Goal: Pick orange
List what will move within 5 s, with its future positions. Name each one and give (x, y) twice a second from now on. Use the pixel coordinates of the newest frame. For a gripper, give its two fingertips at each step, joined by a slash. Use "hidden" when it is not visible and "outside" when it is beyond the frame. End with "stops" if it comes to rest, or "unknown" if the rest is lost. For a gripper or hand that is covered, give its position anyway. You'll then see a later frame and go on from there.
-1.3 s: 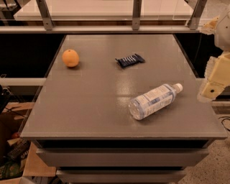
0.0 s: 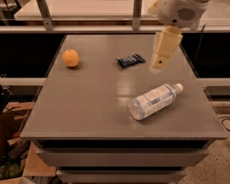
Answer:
orange: (71, 58) (71, 58) (71, 58) (71, 58) (71, 58) (71, 58) (71, 58) (71, 60) (73, 58) (75, 54) (78, 51)
robot gripper: (155, 72)/(149, 13) (123, 68)/(119, 16) (98, 69)/(98, 22) (85, 69)/(86, 27) (75, 69)/(77, 32) (70, 71)/(72, 36) (66, 73)/(69, 40) (67, 69)/(70, 49) (70, 65)/(72, 50) (73, 61)/(74, 46) (75, 57)/(77, 42)

